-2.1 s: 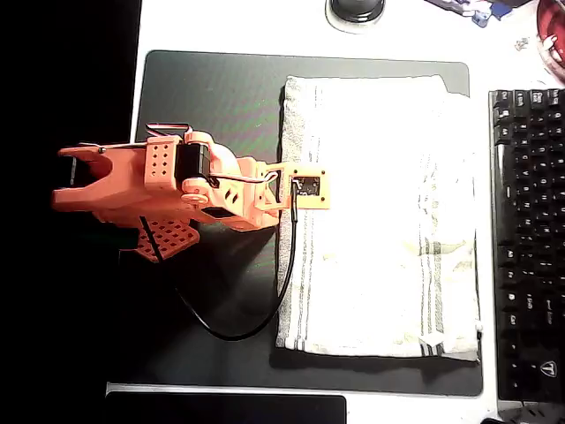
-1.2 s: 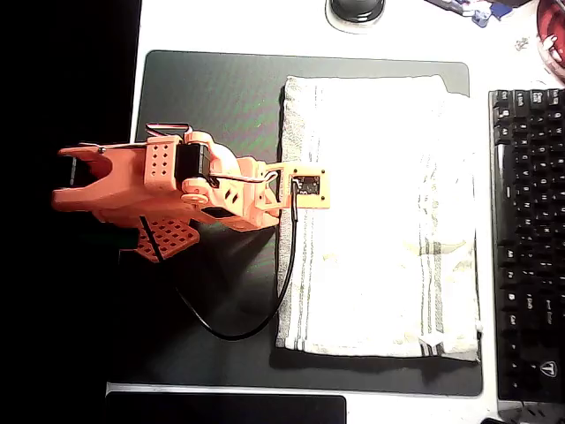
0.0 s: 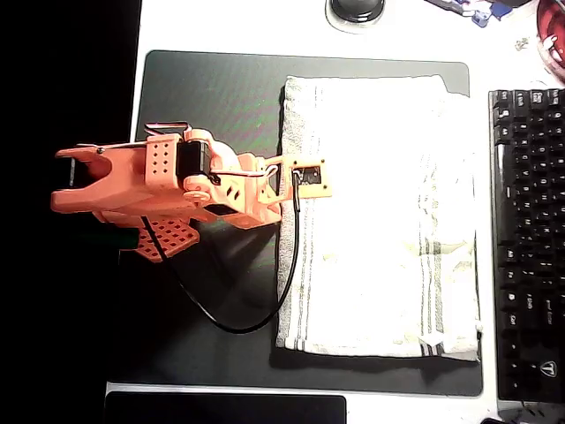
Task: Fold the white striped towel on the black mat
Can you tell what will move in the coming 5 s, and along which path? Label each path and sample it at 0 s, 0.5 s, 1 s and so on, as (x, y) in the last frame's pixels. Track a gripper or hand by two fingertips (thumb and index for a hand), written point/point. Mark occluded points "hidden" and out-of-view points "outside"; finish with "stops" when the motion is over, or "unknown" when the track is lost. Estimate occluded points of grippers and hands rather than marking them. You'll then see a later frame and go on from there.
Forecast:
orange robot gripper: (286, 205)/(286, 199) (290, 180)/(289, 173) (314, 142)/(311, 135) (341, 108)/(338, 97) (367, 85)/(362, 67) (368, 92)/(364, 70) (366, 101)/(362, 79) (367, 99)/(365, 86) (368, 90)/(366, 85) (374, 87)/(372, 82) (386, 111)/(385, 105)
human hand: outside outside outside (11, 390)/(47, 330) (43, 366)/(101, 301) (64, 356)/(122, 299) (76, 359)/(132, 308) (81, 362)/(136, 315) (63, 366)/(123, 311) (51, 390)/(97, 334) (58, 421)/(81, 374)

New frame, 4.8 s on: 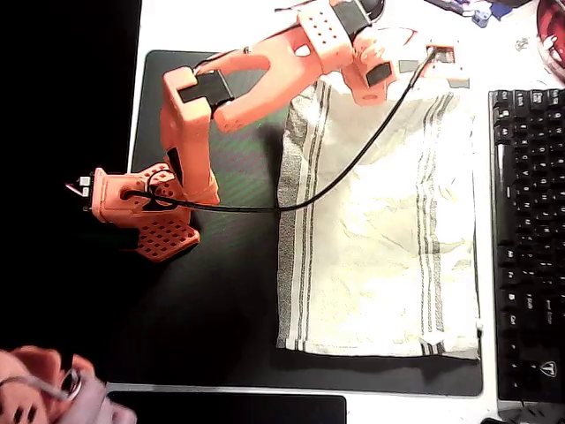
white striped towel: (380, 216) (380, 236) (380, 263) (380, 284) stops
orange robot gripper: (381, 90)/(380, 85) (394, 142)/(394, 136) (393, 233)/(394, 227) (387, 308)/(391, 300) (369, 322)/(378, 305) (362, 293)/(370, 272) (335, 238)/(338, 222) (319, 237)/(320, 228) (355, 224)/(356, 216) (433, 241)/(434, 234) (444, 250)/(445, 243)

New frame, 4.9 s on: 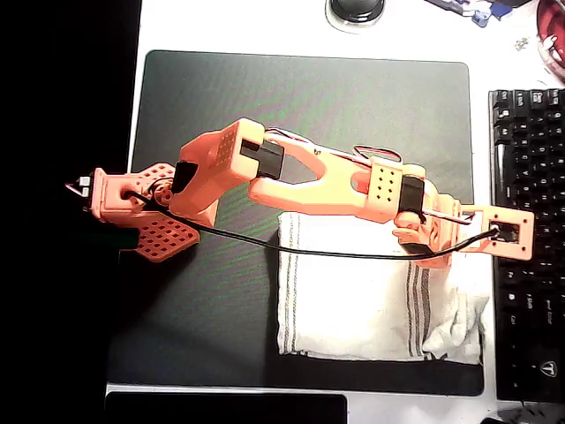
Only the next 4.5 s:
orange robot gripper: (452, 256)/(453, 249) (413, 227)/(413, 220) (371, 207)/(371, 200) (327, 202)/(325, 195) (308, 204)/(307, 197) (295, 205)/(294, 199) (287, 208)/(287, 201) stops

